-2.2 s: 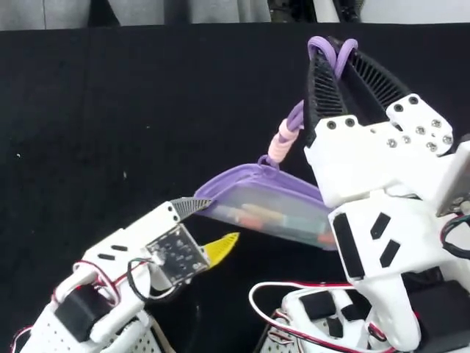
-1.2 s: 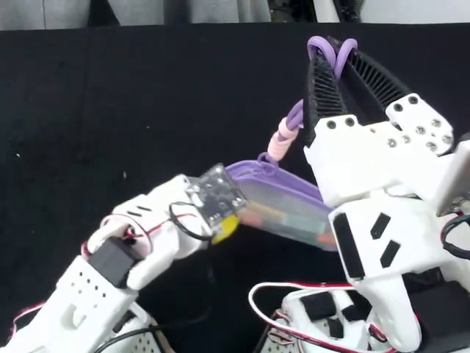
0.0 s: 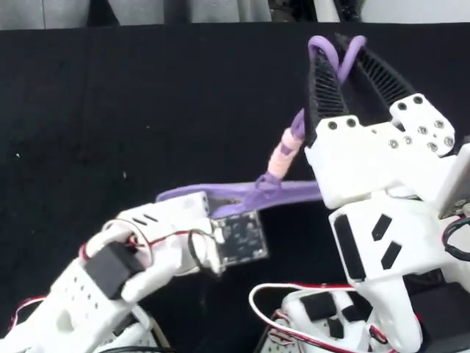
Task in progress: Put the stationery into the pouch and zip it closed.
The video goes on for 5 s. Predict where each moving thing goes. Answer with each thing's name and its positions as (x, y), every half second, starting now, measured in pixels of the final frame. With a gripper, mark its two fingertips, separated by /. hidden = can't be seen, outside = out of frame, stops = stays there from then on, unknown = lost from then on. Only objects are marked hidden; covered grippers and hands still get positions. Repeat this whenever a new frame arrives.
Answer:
translucent purple zip pouch: (248, 200) (242, 193) (260, 178) (270, 173) (260, 165) (241, 158) (222, 176) (207, 165) (204, 169) (202, 173) (199, 179)
left gripper: (242, 200)/(248, 219) (249, 195)/(252, 204) (276, 179)/(277, 187) (288, 175)/(289, 183) (276, 160)/(277, 168) (258, 146)/(260, 153) (235, 169)/(237, 176) (214, 153)/(217, 160) (207, 163)/(210, 171) (201, 173)/(204, 181) (196, 184)/(199, 191)
right gripper: (316, 45)/(336, 33) (324, 91)/(386, 67) (341, 169)/(416, 140) (313, 202)/(370, 163) (308, 208)/(360, 169) (288, 197)/(332, 163) (267, 202)/(307, 165) (247, 224)/(275, 185) (232, 220)/(260, 177) (217, 216)/(245, 169) (205, 216)/(233, 166)

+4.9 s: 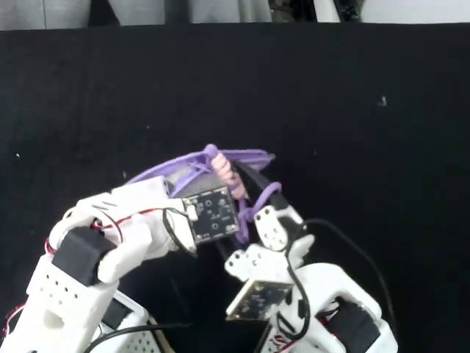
translucent purple zip pouch: (200, 176) (196, 188) (196, 186) (180, 142) (153, 128) (160, 184) (158, 218) (157, 228) (154, 234) (158, 238) (156, 246)
left gripper: (195, 182)/(198, 189) (198, 192)/(201, 200) (193, 187)/(196, 194) (161, 152)/(167, 158) (141, 149)/(148, 153) (162, 192)/(167, 199) (166, 219)/(173, 224) (164, 232)/(170, 239) (162, 238)/(168, 246) (170, 243)/(175, 252) (170, 252)/(170, 265)
right gripper: (206, 213)/(234, 162) (205, 229)/(230, 184) (208, 231)/(227, 192) (216, 205)/(230, 182) (227, 192)/(244, 179) (230, 210)/(251, 181) (216, 226)/(240, 190) (202, 239)/(226, 199) (194, 248)/(220, 210) (196, 249)/(212, 209) (187, 261)/(193, 236)

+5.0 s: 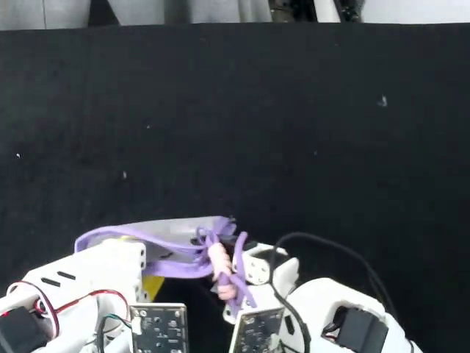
translucent purple zip pouch: (156, 246) (154, 244) (151, 240) (147, 230) (148, 230) (149, 230) (149, 229) (150, 226) (152, 220) (152, 218) (154, 207)
white-capped marker: hidden (107, 251) (102, 243) (101, 222) (101, 223) (102, 224) (122, 224) (137, 223) (140, 214) (140, 215) (141, 207)
left gripper: (170, 252)/(170, 265) (171, 249)/(178, 277) (168, 241)/(181, 281) (129, 217)/(147, 251) (67, 227)/(98, 240) (17, 198)/(46, 196) (39, 184)/(74, 177) (103, 183)/(145, 186) (123, 170)/(163, 177) (64, 164)/(103, 154) (47, 168)/(88, 155)
right gripper: (187, 261)/(193, 236) (187, 250)/(193, 233) (186, 246)/(192, 234) (182, 245)/(188, 233) (183, 242)/(190, 230) (184, 240)/(190, 228) (184, 239)/(191, 228) (186, 238)/(192, 226) (188, 230)/(195, 219) (189, 226)/(195, 216) (200, 209)/(207, 200)

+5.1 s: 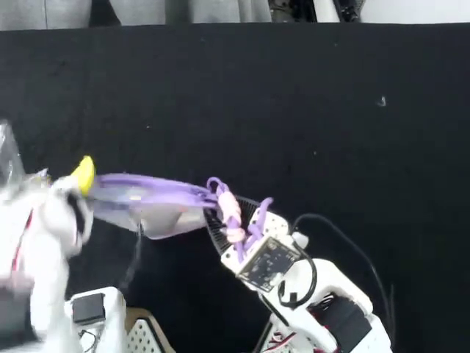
translucent purple zip pouch: (154, 204) (160, 194) (161, 193) (171, 193) (180, 193) (181, 195) (178, 198) (178, 198) (180, 203) (183, 207) (186, 210)
white-capped marker: (141, 204) (148, 215) (148, 214) hidden hidden hidden hidden hidden hidden hidden (175, 201)
left gripper: (47, 169)/(88, 156) (45, 156)/(91, 148) (48, 165)/(91, 158) (80, 173)/(120, 170) (113, 181)/(149, 182) (126, 187)/(162, 189) (81, 171)/(127, 172) (82, 121)/(120, 129) (115, 161)/(139, 166) (127, 172)/(144, 175) (133, 175)/(144, 177)
right gripper: (203, 205)/(210, 196) (203, 203)/(210, 194) (203, 202)/(209, 194) (202, 207)/(209, 198) (202, 211)/(208, 203) (201, 214)/(207, 207) (201, 215)/(207, 207) (201, 215)/(207, 207) (201, 215)/(208, 207) (206, 221)/(217, 197) (212, 227)/(229, 184)

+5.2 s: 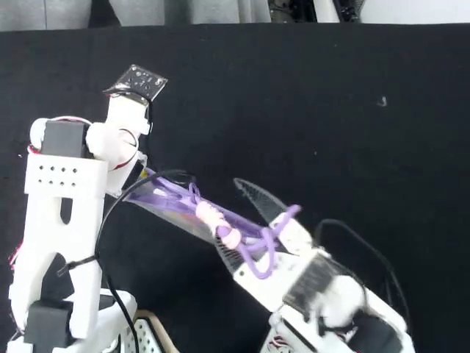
translucent purple zip pouch: (187, 212) (200, 221) (210, 224) (210, 224) (204, 220) (197, 217) (195, 214) (201, 213) (201, 211) (208, 207) (238, 200)
left gripper: (136, 176)/(145, 177) (136, 176)/(145, 177) (143, 178)/(152, 178) (146, 176)/(155, 177) (126, 126)/(167, 128) (90, 134)/(145, 140) (86, 161)/(142, 172) (137, 192)/(180, 205) (150, 186)/(193, 196) (156, 182)/(199, 187) (143, 182)/(184, 184)
right gripper: (214, 229)/(234, 179) (228, 234)/(255, 174) (257, 240)/(291, 189) (261, 240)/(273, 220) (240, 224)/(247, 211) (220, 200)/(227, 186) (213, 184)/(220, 170) (223, 179)/(231, 167) stops

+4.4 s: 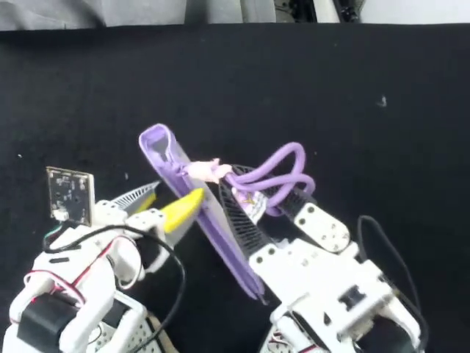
translucent purple zip pouch: (201, 209) (236, 200) (242, 201) (241, 208) (239, 215) (236, 217) (246, 213) (224, 221) (199, 205) (182, 197) (177, 201)
left gripper: (160, 182)/(203, 188) (141, 182)/(182, 182) (151, 184)/(191, 193) (166, 191)/(204, 208) (181, 199)/(217, 223) (209, 201)/(245, 236) (217, 219)/(230, 230) (199, 229)/(211, 239) (180, 212)/(190, 222) (168, 201)/(177, 210) (166, 200)/(174, 208)
right gripper: (220, 178)/(227, 165) (220, 178)/(227, 166) (222, 182)/(229, 169) (239, 202)/(247, 190) (257, 223)/(264, 210) (263, 232)/(270, 218) (258, 230)/(266, 217) (249, 175)/(259, 163) (283, 125)/(294, 120) (300, 93)/(310, 91) (291, 86)/(301, 82)

